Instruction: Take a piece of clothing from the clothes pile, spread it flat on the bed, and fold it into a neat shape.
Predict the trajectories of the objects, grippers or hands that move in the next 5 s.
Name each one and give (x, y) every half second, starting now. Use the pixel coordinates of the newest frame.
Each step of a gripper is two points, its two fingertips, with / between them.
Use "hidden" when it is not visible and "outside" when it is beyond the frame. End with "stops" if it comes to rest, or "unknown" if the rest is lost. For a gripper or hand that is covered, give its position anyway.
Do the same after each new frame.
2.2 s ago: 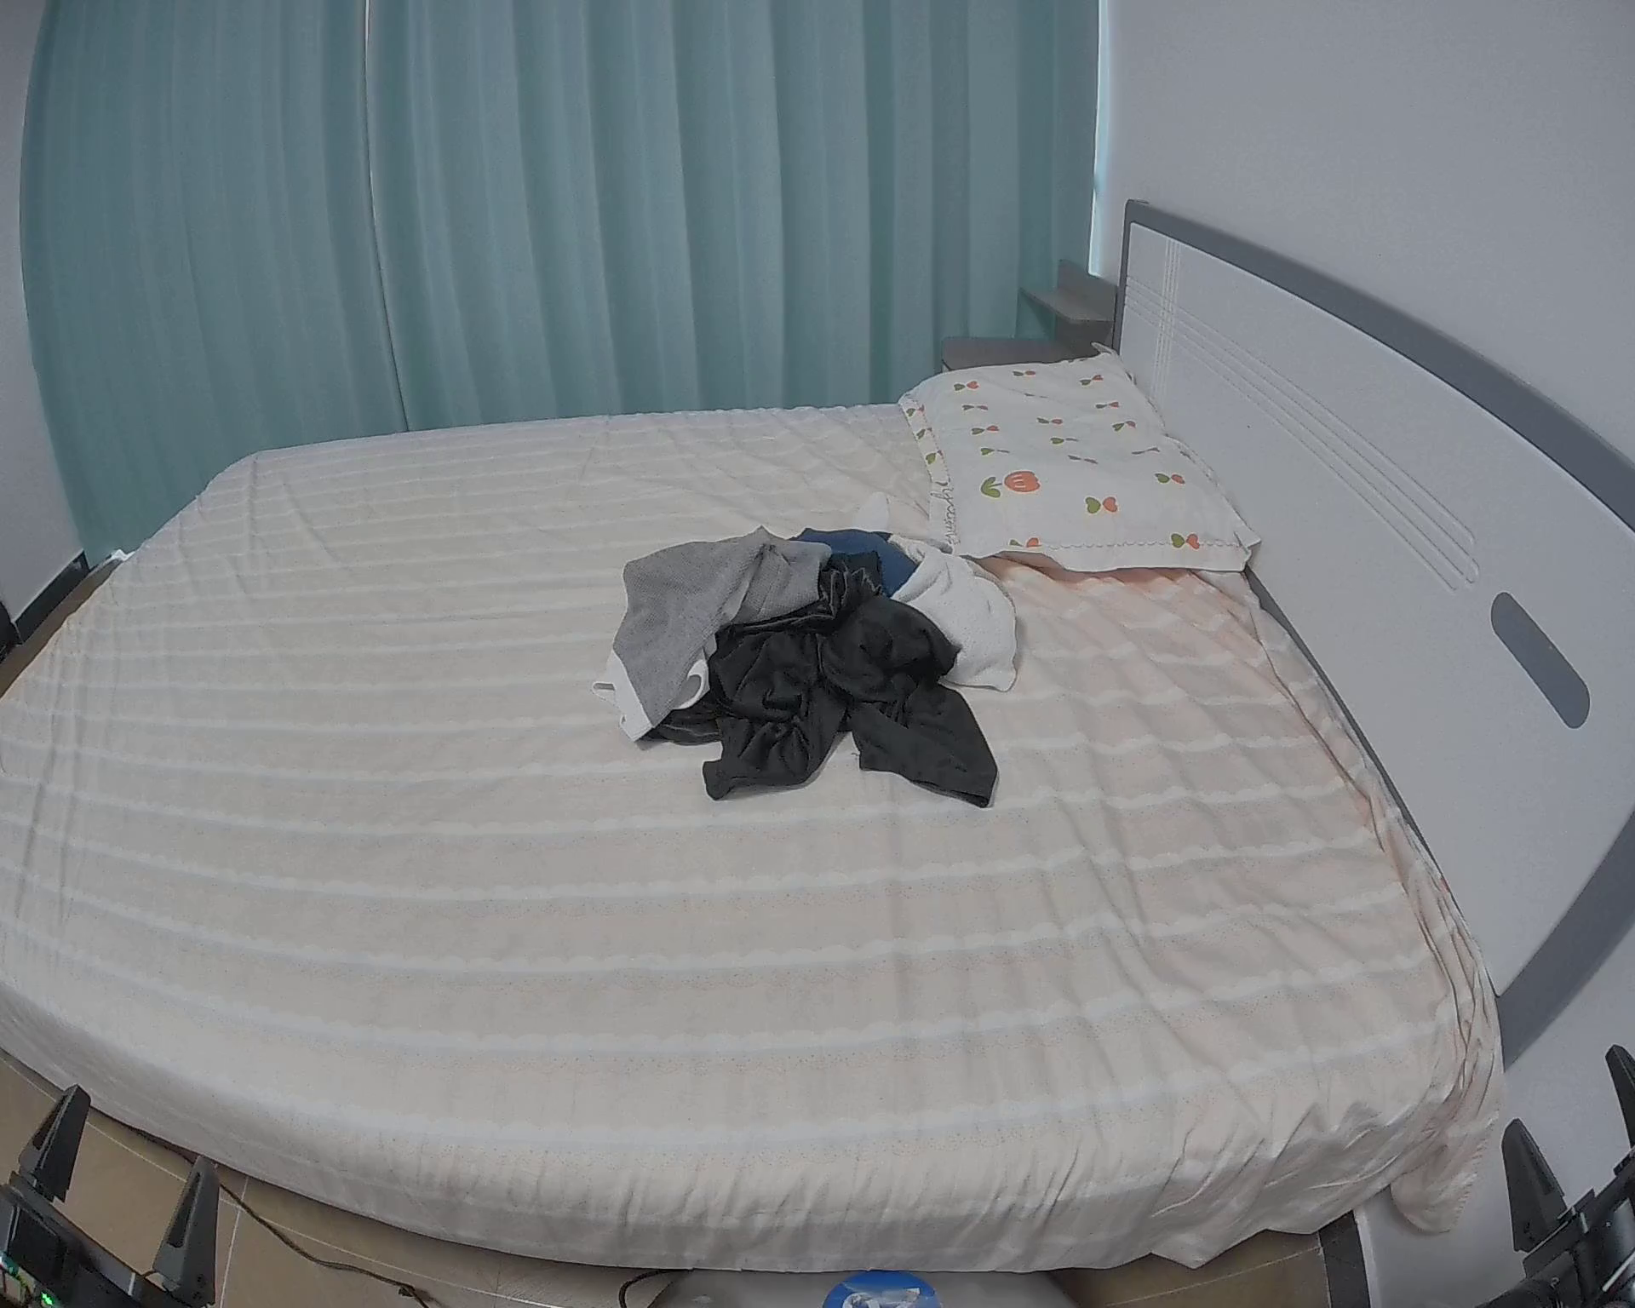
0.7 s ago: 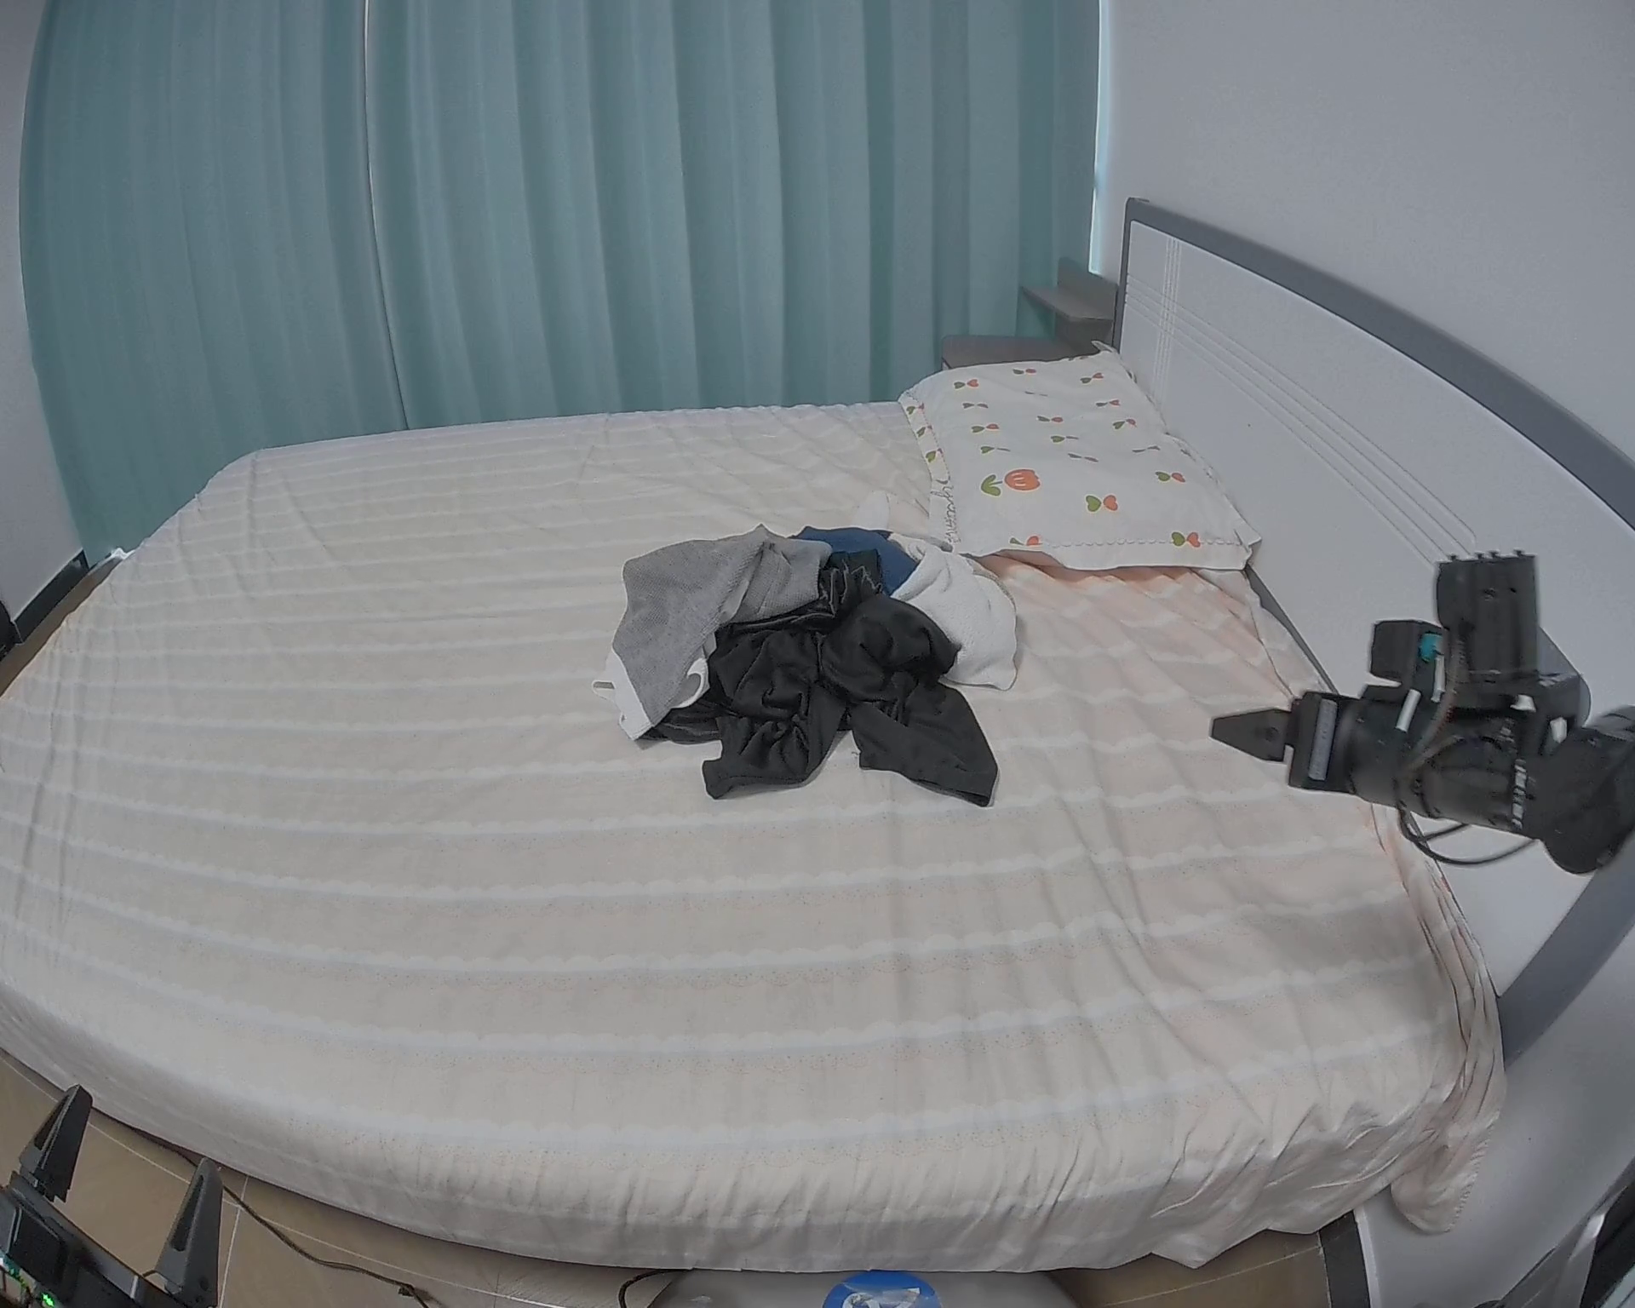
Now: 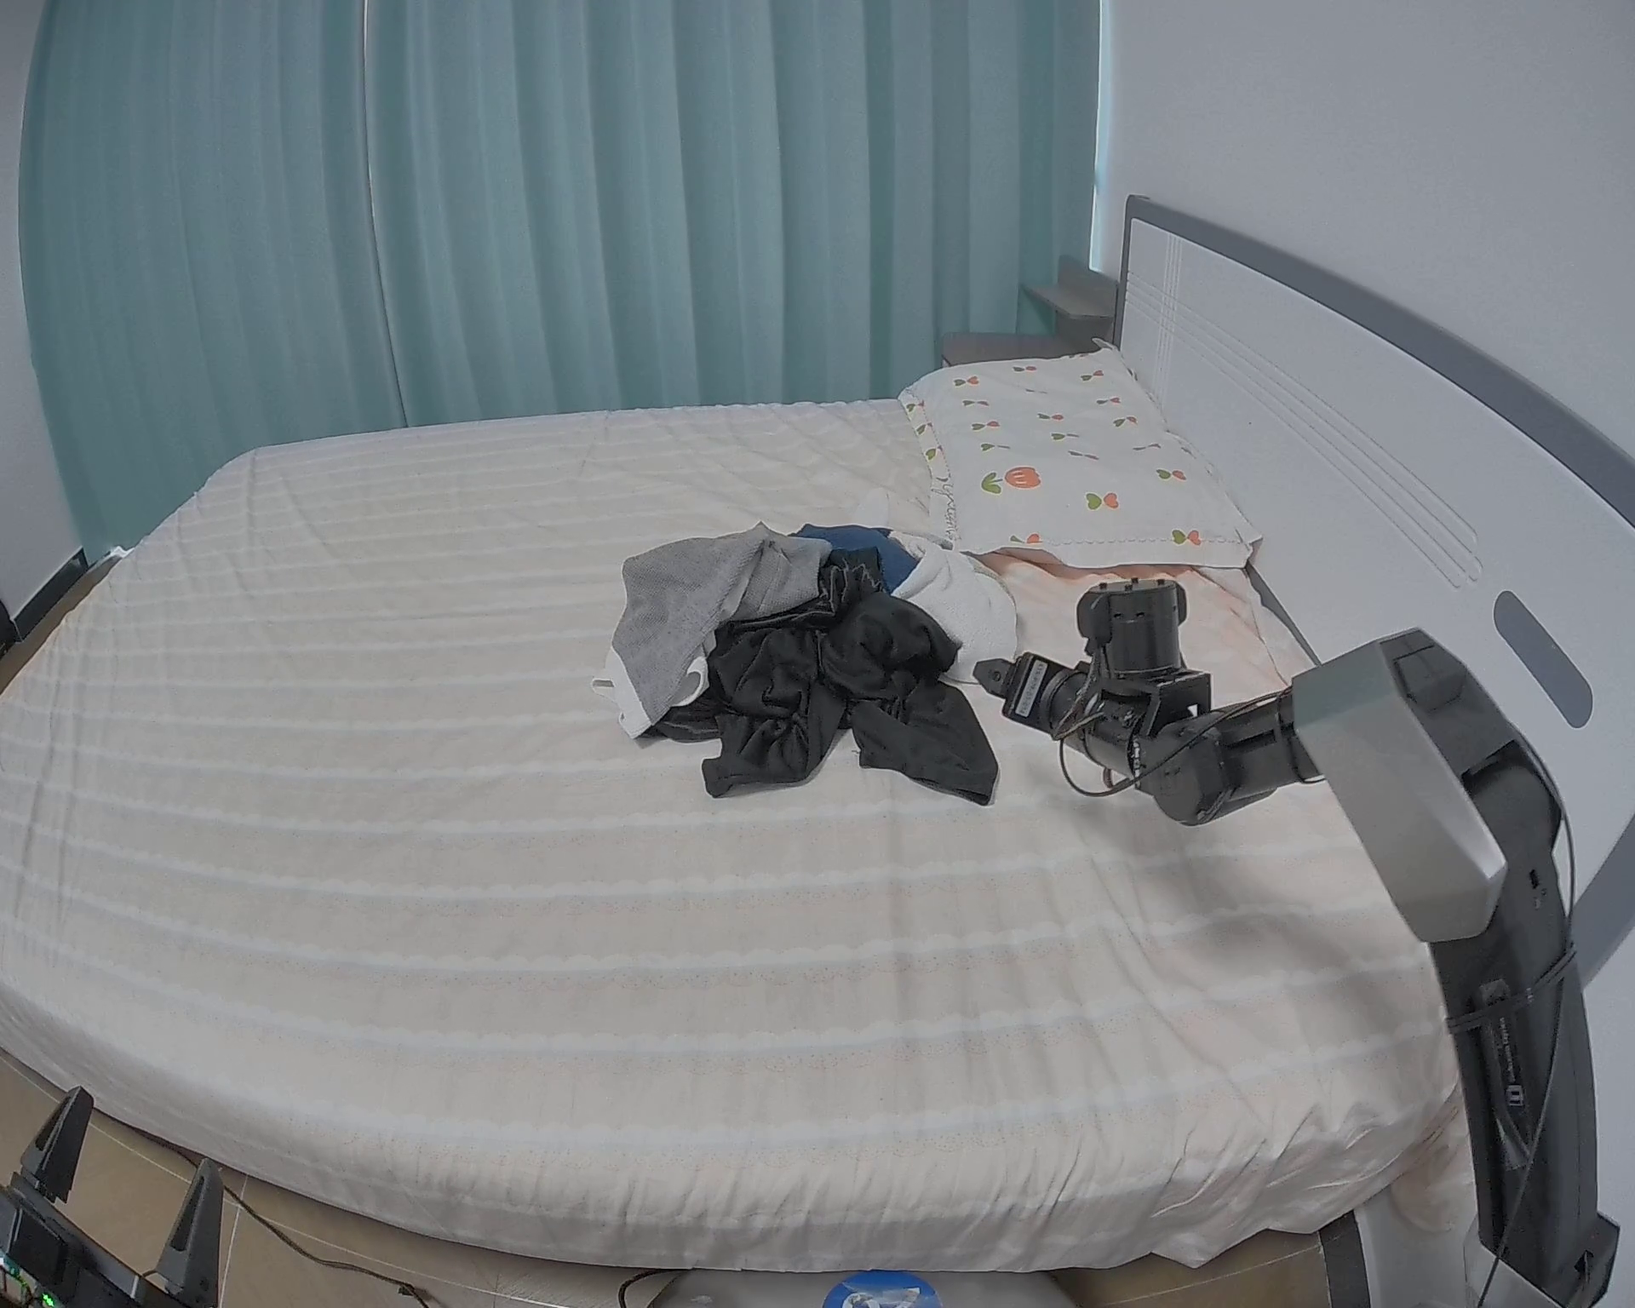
robot's right gripper: (988, 660)/(1080, 698) (950, 742)/(1033, 785) (961, 774)/(975, 781) (984, 776)/(988, 778) (1014, 860)/(1018, 863) (1010, 914)/(1086, 942) (944, 701)/(1028, 743) (948, 723)/(1025, 765) (943, 750)/(1019, 791) (980, 783)/(984, 785) (993, 782)/(997, 784)

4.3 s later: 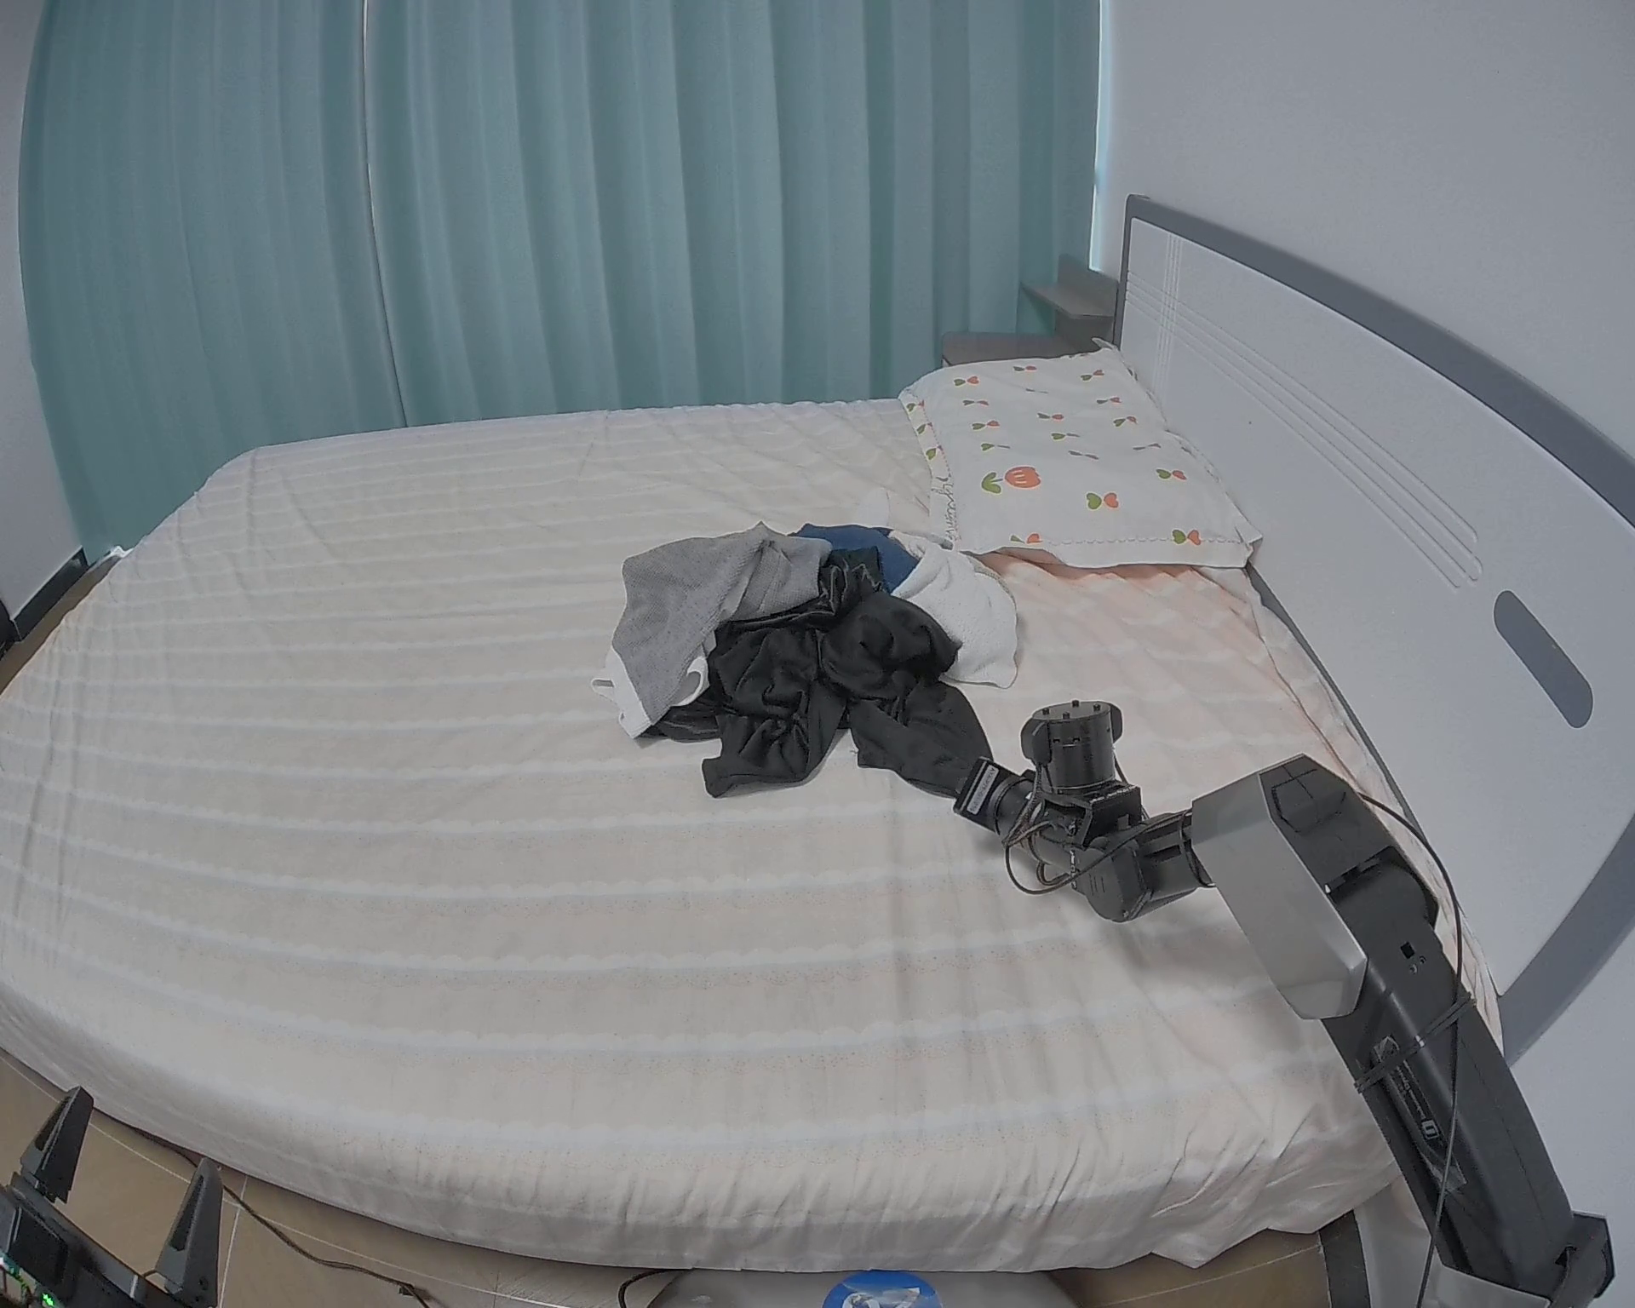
black T-shirt: (846, 695) (852, 702) (859, 709) (872, 726) (893, 760) (910, 787) (910, 787) (910, 787) (919, 785) (928, 782) (950, 805)
robot's right gripper: (969, 774)/(987, 784) (990, 778)/(994, 780) (1000, 821)/(1005, 824) (1023, 889)/(1028, 890) (1072, 1008)/(1077, 1008) (1026, 982)/(1112, 989) (1008, 898)/(1090, 929) (1002, 900)/(1074, 932) (1007, 912)/(1011, 914) (1039, 830)/(1044, 833) (1069, 740)/(1073, 743)

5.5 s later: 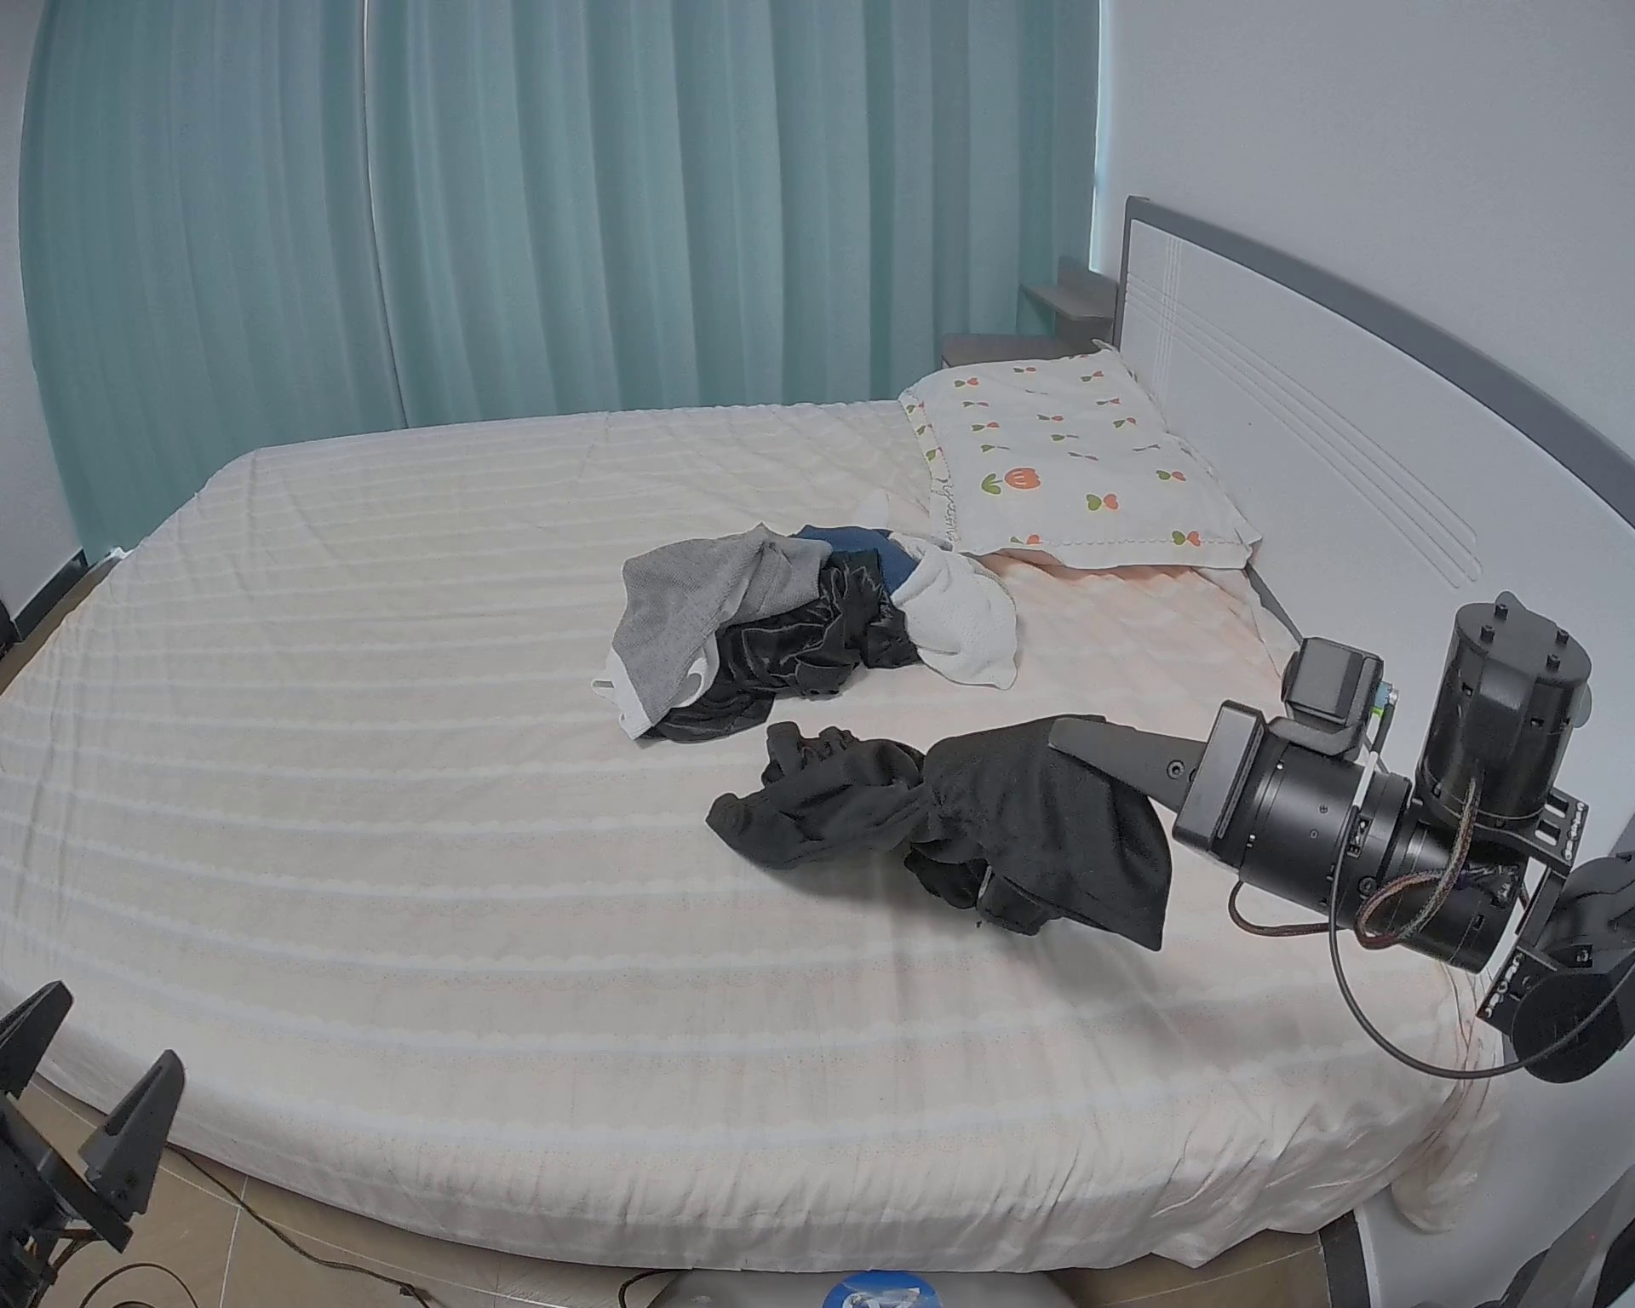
black T-shirt: (966, 817) (971, 817) (990, 841) (1009, 846) (1024, 809) (1031, 764) (1028, 737) (1033, 718) (1035, 773) (949, 895) (929, 873)
robot's left gripper: (64, 987)/(169, 1056) (300, 934)/(428, 1008) (588, 890)/(731, 933) (742, 870)/(878, 902) (763, 891)/(890, 896) (727, 934)/(858, 944) (730, 929)/(861, 946) (755, 945)/(876, 951) (804, 973)/(812, 973) (716, 932)/(725, 932) (616, 792)/(624, 790)
robot's right gripper: (1068, 718)/(1072, 721) (1062, 714)/(1067, 717) (1048, 708)/(1053, 712) (1072, 707)/(1076, 710) (1084, 566)/(1088, 572) (1122, 498)/(1125, 504) (1094, 441)/(1099, 449) (1117, 354)/(1120, 363) (1117, 426)/(1120, 433) (1058, 600)/(1063, 605) (1116, 559)/(1120, 564)

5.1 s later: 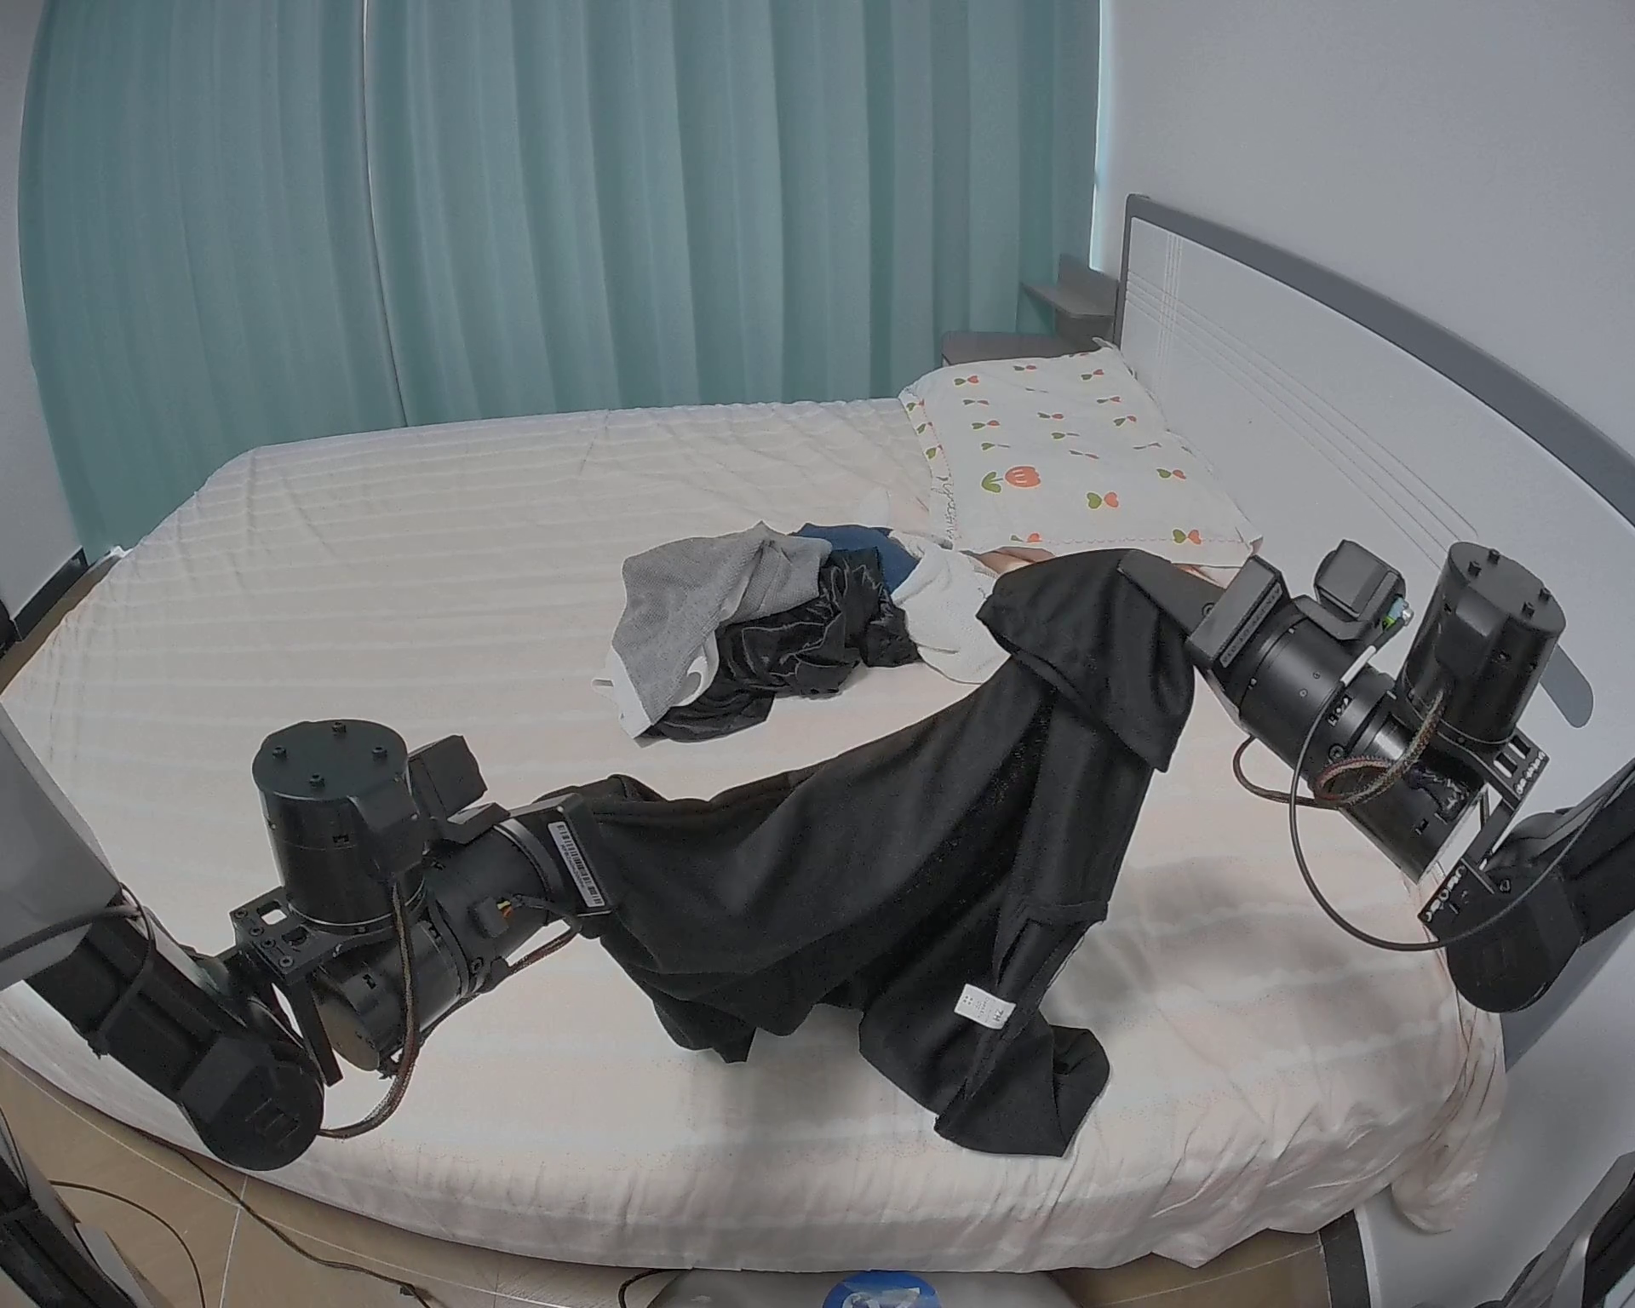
black T-shirt: (930, 861) (924, 891) (913, 897) (913, 895) (920, 892) (915, 885) (905, 875) (901, 871) stops
robot's left gripper: (610, 792)/(618, 789) (607, 849)/(615, 847) (587, 822)/(595, 819) (584, 838)/(591, 835) (569, 829)/(576, 826) (557, 807)/(565, 804) (537, 784)/(544, 780) stops
robot's right gripper: (1141, 551)/(1145, 556) (1151, 638)/(1155, 642) (1127, 669)/(1131, 674) (1118, 684)/(1123, 688) (1137, 661)/(1142, 665) (1132, 659)/(1137, 662) (1136, 633)/(1141, 637) stops

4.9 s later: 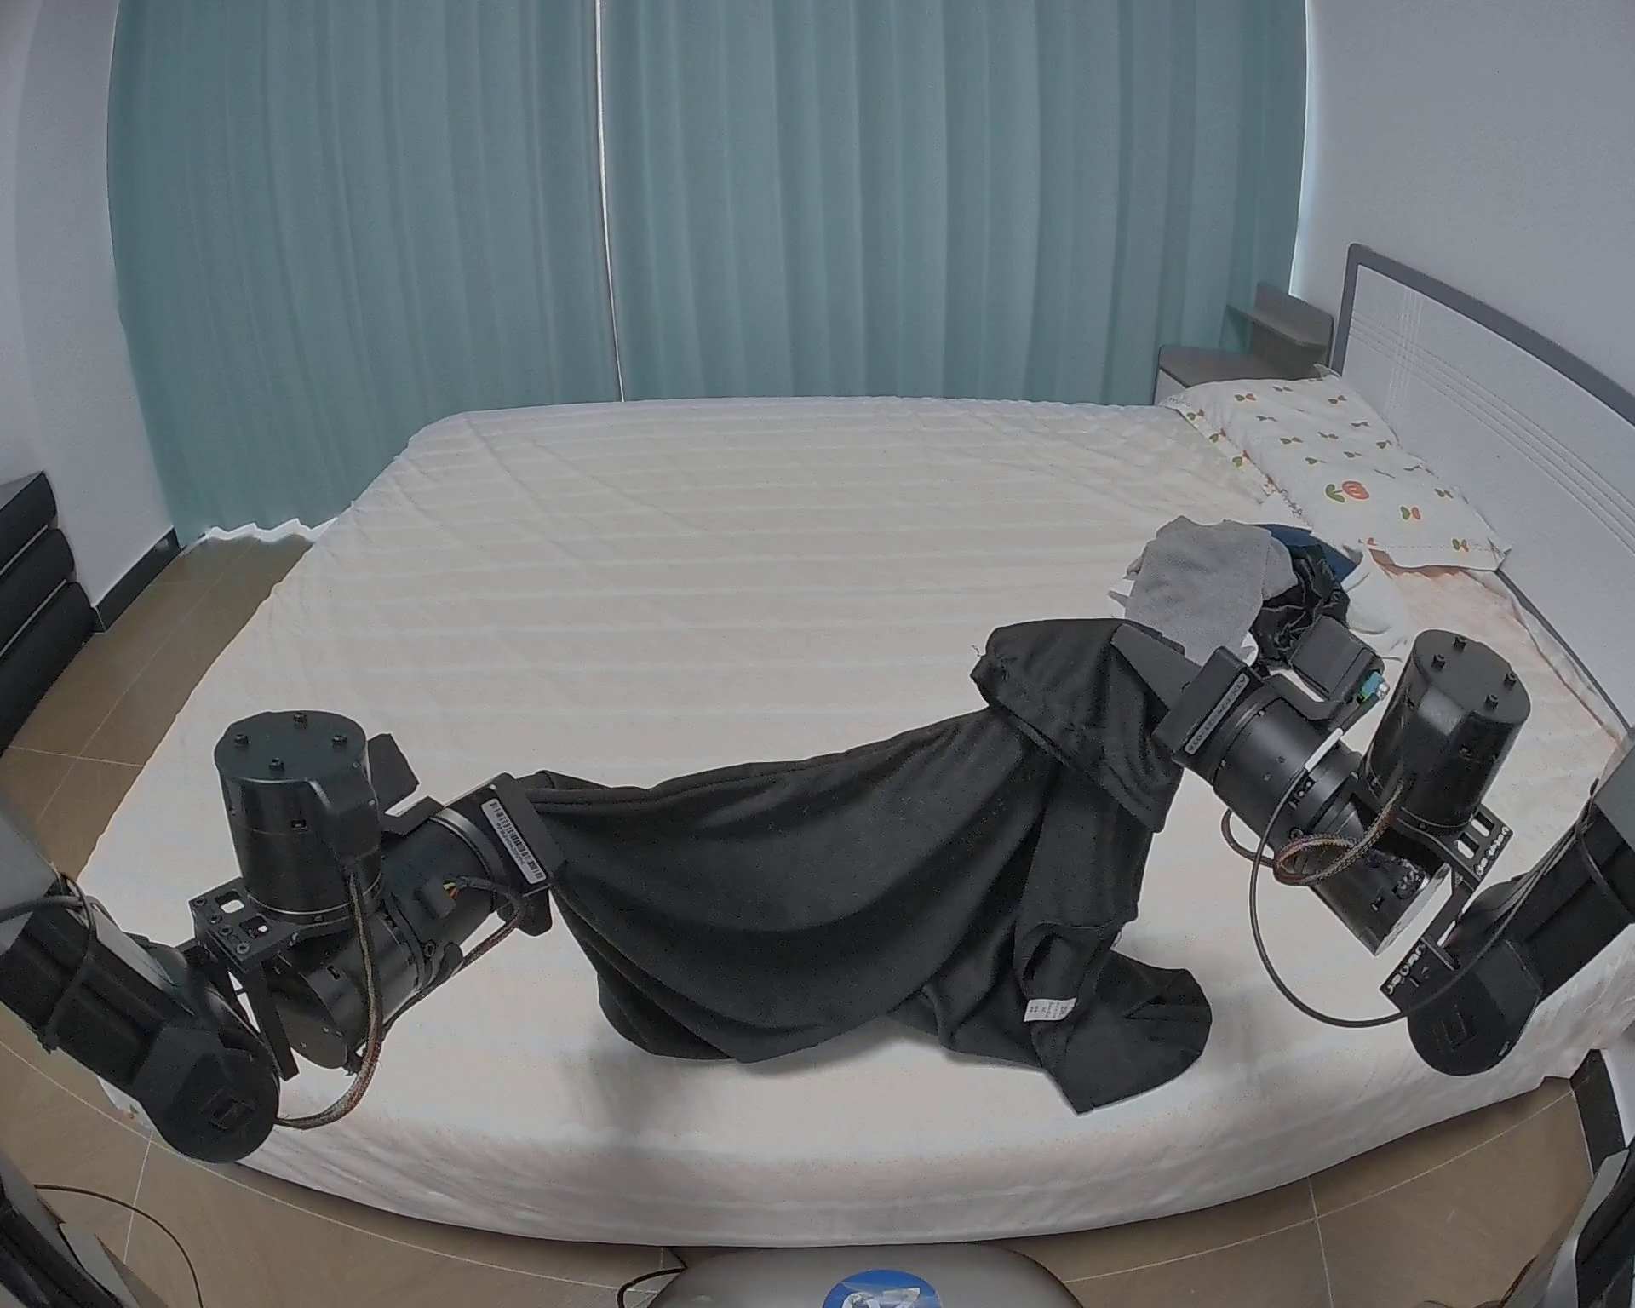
black T-shirt: (902, 871) (925, 820) (961, 690) (1047, 674) (991, 778) (964, 852) (957, 890) (948, 900) (944, 901) stops
robot's left gripper: (538, 790)/(546, 786) (508, 796)/(515, 792) (468, 592)/(477, 585) (542, 598)/(550, 591) (647, 688)/(654, 683) (681, 748)/(687, 744) (687, 764)/(693, 759) (600, 752)/(685, 689) (532, 796)/(615, 744) (500, 777)/(580, 722) (516, 796)/(593, 733)
robot's right gripper: (1134, 626)/(1138, 629) (1231, 582)/(1235, 587) (1458, 269)/(1459, 278) (1354, 184)/(1358, 192) (1237, 373)/(1241, 378) (1188, 514)/(1193, 518) (1157, 604)/(1162, 608) (1129, 619)/(1208, 669) (1155, 593)/(1228, 645) (1160, 718)/(1232, 765) (1171, 782)/(1243, 830)

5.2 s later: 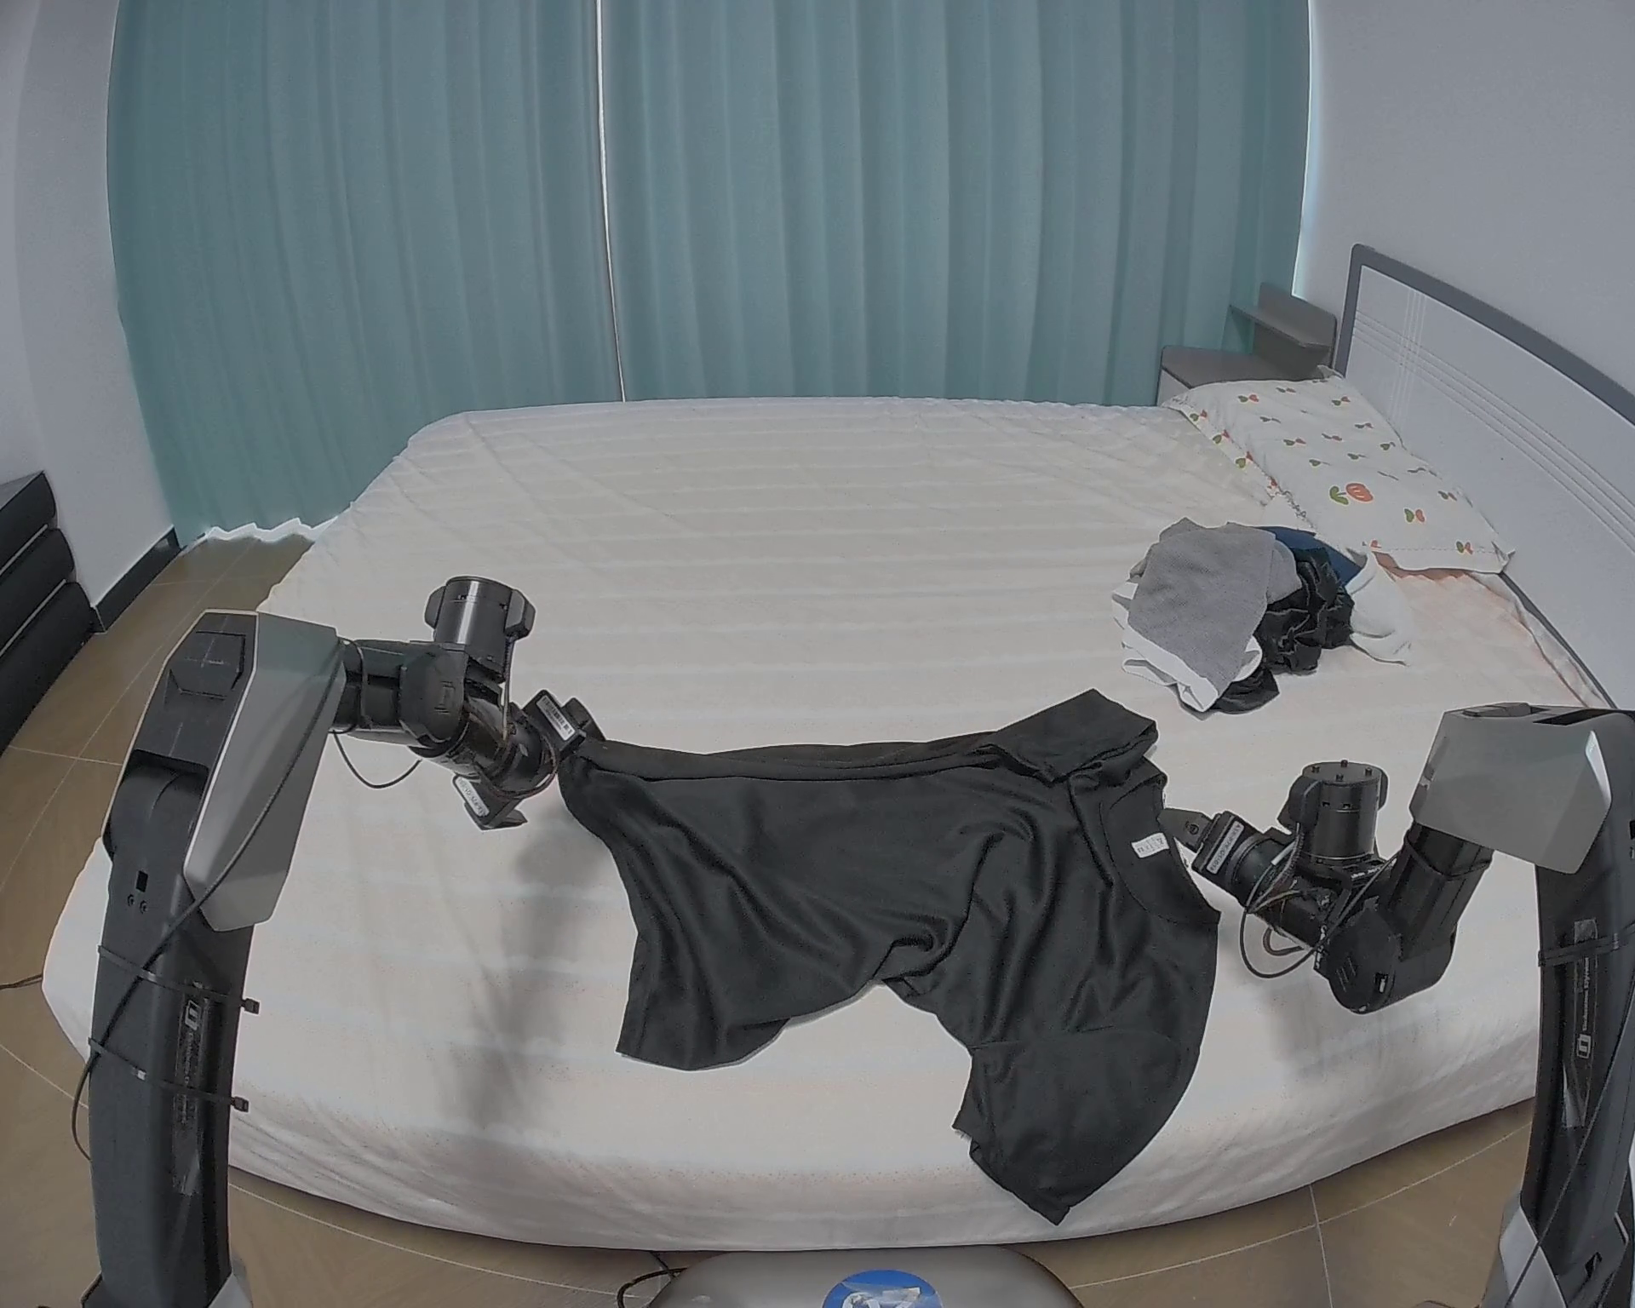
black T-shirt: (932, 909) (932, 909) (932, 909) (936, 904) (952, 893) (964, 890) (966, 889) (962, 891) (950, 894) (943, 896) (938, 897)
robot's left gripper: (523, 813)/(597, 742) (512, 886)/(586, 809) (533, 908)/(589, 805) (548, 944)/(602, 841) (557, 988)/(628, 901) (589, 1021)/(676, 950) (606, 1022)/(701, 960) (651, 1005)/(656, 1002) (574, 999)/(579, 995) (534, 992)/(539, 988) (530, 995)/(534, 991)
robot's right gripper: (1170, 807)/(1240, 854) (1185, 846)/(1251, 897) (1171, 897)/(1235, 949) (1203, 934)/(1207, 937) (1310, 888)/(1313, 891) (1326, 869)/(1328, 873) (1322, 870)/(1325, 874) (1323, 872)/(1325, 876) (1284, 847)/(1337, 905) (1250, 972)/(1311, 1019) (1205, 1011)/(1273, 1049)

